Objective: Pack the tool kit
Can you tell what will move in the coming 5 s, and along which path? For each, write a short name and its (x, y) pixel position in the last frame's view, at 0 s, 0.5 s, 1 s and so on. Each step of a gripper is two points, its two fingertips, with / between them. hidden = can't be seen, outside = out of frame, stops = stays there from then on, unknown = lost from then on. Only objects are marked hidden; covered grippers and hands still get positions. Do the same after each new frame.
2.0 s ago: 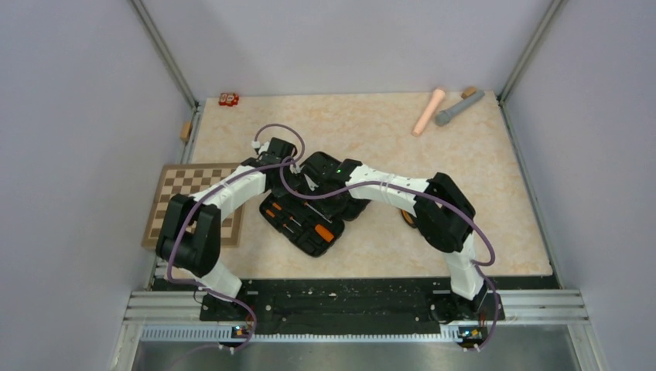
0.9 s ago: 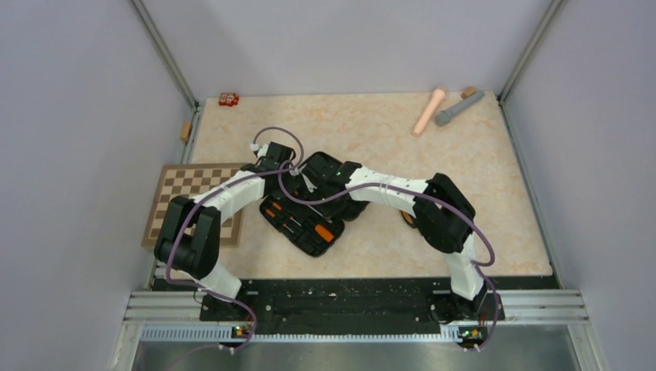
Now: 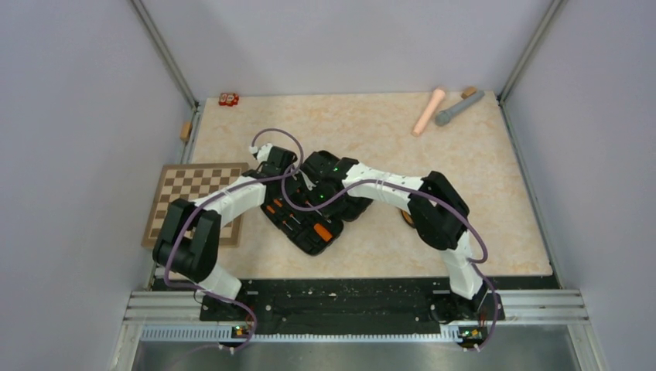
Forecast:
orange-handled pliers: (407, 209) (407, 209) (407, 209) (407, 209) (407, 209) (407, 209) (406, 208) (405, 208) (400, 206) (385, 200) (370, 195)
left gripper: (281, 195)/(288, 193) (284, 197)/(291, 195) (276, 193)/(284, 190) (236, 191)/(265, 180) (183, 207)/(228, 179) (184, 208)/(229, 181) (185, 207)/(230, 181) (187, 206)/(231, 181) (194, 204)/(236, 181) (215, 201)/(251, 181) (237, 198)/(267, 181)
right gripper: (305, 200)/(311, 197) (306, 201)/(312, 198) (308, 201)/(313, 198) (324, 206)/(331, 202) (326, 206)/(332, 202) (324, 218)/(331, 214) (353, 215)/(361, 211) (383, 212)/(392, 209) (401, 209)/(410, 206) (388, 205)/(396, 201) (375, 201)/(382, 197)

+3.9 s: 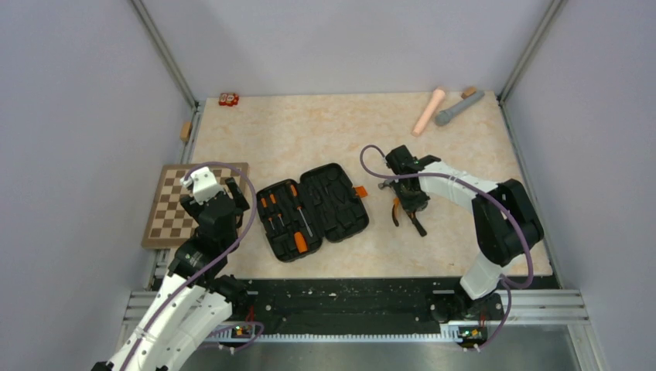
orange-handled pliers: (404, 207) (389, 202) (374, 196) (359, 191) (344, 186) (329, 180) stops
left gripper: (188, 205)/(232, 181) (209, 202)/(247, 181) (231, 199)/(263, 181) (253, 195)/(278, 181) (275, 192)/(293, 181) (297, 189)/(309, 180) (291, 186)/(308, 181) (279, 183)/(303, 182) (268, 179)/(298, 184) (256, 176)/(293, 185) (244, 173)/(289, 186)
right gripper: (405, 210)/(414, 207) (392, 206)/(400, 202) (378, 202)/(386, 198) (365, 198)/(371, 193) (352, 193)/(357, 189) (339, 189)/(343, 184) (336, 187)/(340, 183) (336, 185)/(340, 182) (335, 183)/(340, 182) stops

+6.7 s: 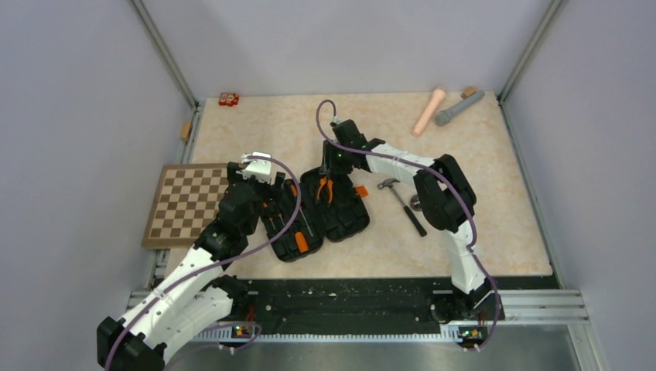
orange-handled pliers: (325, 183) (324, 184) (327, 184) (344, 188) (342, 218) (338, 223) (339, 224) (339, 224) (340, 224) (344, 224) (345, 207)
left gripper: (232, 169)/(281, 179) (232, 169)/(281, 179) (232, 169)/(281, 179) (216, 171)/(265, 170) (200, 175)/(250, 165) stops
right gripper: (323, 172)/(330, 173) (321, 172)/(328, 173) (322, 172)/(329, 172) (332, 179)/(339, 178) (331, 216)/(337, 211) (326, 219)/(337, 212) (339, 208)/(350, 209) (349, 203)/(360, 214) (347, 204)/(358, 218) (347, 206)/(358, 217) (342, 191)/(351, 198)

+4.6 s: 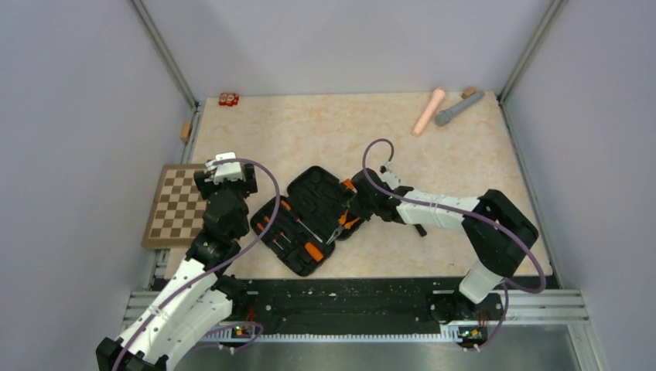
orange-handled pliers: (344, 223) (345, 199) (349, 192) hidden hidden hidden (330, 204) (330, 205) (328, 200) (329, 196) (331, 196)
right gripper: (347, 207)/(358, 217) (339, 184)/(348, 190) (333, 185)/(340, 185) (322, 202)/(328, 198) (317, 209)/(323, 204) (322, 204)/(329, 200) (329, 197)/(336, 195) (330, 200)/(337, 198) (331, 196)/(338, 194) stops

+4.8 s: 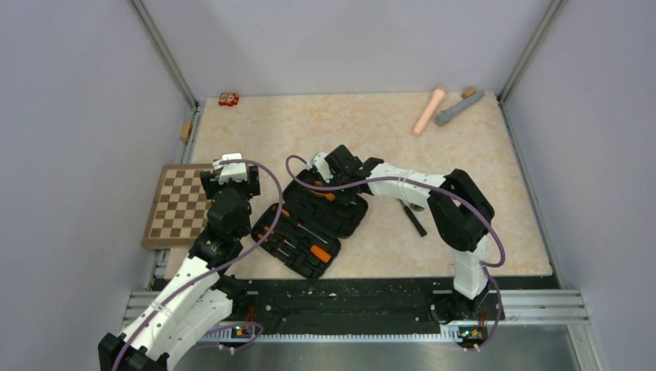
orange-handled pliers: (330, 195) (332, 197) (334, 199) (336, 198) (334, 198) (334, 198) (334, 198) (335, 202) (340, 215) stops
left gripper: (205, 176)/(253, 168) (205, 176)/(253, 168) (205, 176)/(253, 168) (206, 176)/(255, 169) (207, 176)/(256, 169) (220, 182)/(261, 173) (240, 191)/(268, 178) (269, 208)/(287, 199) (280, 199)/(294, 195) (277, 203)/(293, 197) (279, 206)/(296, 200)
right gripper: (333, 193)/(340, 191) (334, 194)/(341, 192) (338, 196)/(346, 194) (338, 193)/(346, 191) (337, 191)/(346, 189) (337, 186)/(347, 187) (339, 180)/(349, 185) (349, 193)/(358, 199) (354, 203)/(362, 208) (342, 197)/(352, 198) (341, 199)/(352, 198)

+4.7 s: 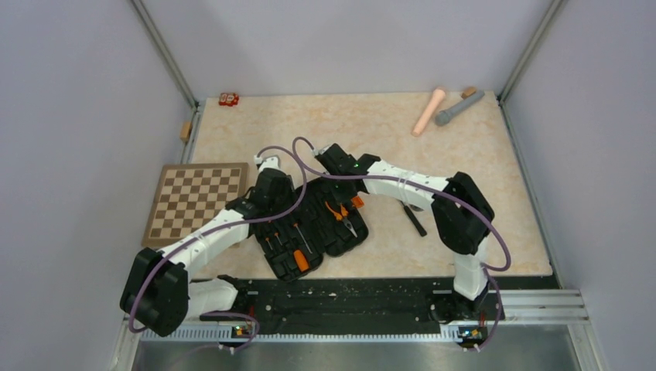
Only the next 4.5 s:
left gripper: (277, 204)/(293, 198) (281, 208)/(298, 202) (283, 209)/(299, 203) (282, 210)/(298, 204) (271, 196)/(285, 185) (279, 195)/(295, 185) (288, 195)/(304, 185) (285, 192)/(301, 182) (275, 191)/(291, 180) (280, 190)/(297, 180)
right gripper: (339, 198)/(351, 197) (342, 200)/(353, 198) (340, 198)/(352, 197) (337, 195)/(349, 194) (333, 195)/(346, 192) (336, 198)/(349, 194) (340, 200)/(352, 197) (341, 200)/(354, 197) (346, 195)/(358, 192) (353, 197)/(364, 194)

